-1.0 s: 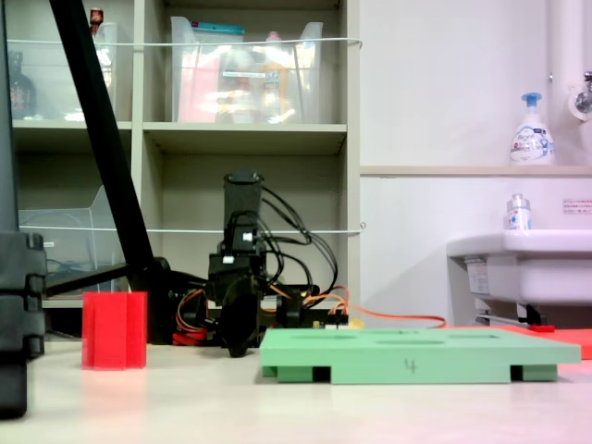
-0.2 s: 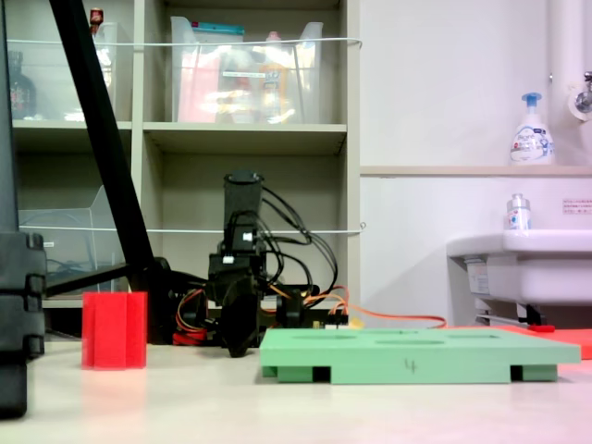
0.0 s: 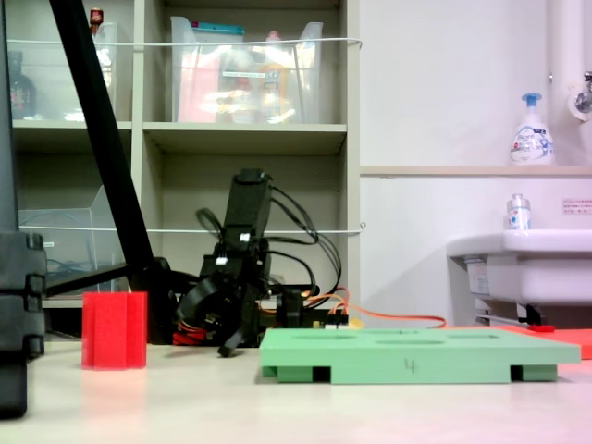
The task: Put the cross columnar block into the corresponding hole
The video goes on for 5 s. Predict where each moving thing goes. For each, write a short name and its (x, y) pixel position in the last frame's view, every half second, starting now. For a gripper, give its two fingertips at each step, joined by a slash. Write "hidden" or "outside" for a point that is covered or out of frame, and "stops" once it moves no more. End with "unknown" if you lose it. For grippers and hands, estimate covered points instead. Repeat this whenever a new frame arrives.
red cross-shaped columnar block: (114, 330) (114, 330) (114, 330) (114, 330) (114, 330) (117, 328) (176, 259) (248, 258) (320, 277) (391, 296) (389, 306)
black robot gripper: (181, 321)/(223, 354) (151, 285)/(203, 305) (119, 252)/(184, 273) (66, 286)/(159, 314) (62, 309)/(149, 335) (76, 308)/(149, 326) (149, 238)/(212, 257) (222, 238)/(285, 253) (291, 259)/(356, 269) (361, 279)/(427, 285) (360, 242)/(406, 245)

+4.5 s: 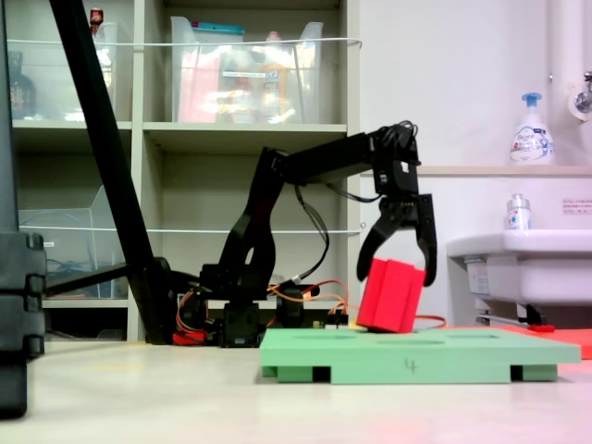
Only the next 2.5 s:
red cross-shaped columnar block: (391, 296) (389, 306) (388, 316) (386, 326) stops
black robot gripper: (361, 279)/(427, 285) (360, 242)/(406, 245) (360, 204)/(385, 204) (359, 166)/(364, 164) (306, 246)/(311, 244) (253, 325)/(257, 325)

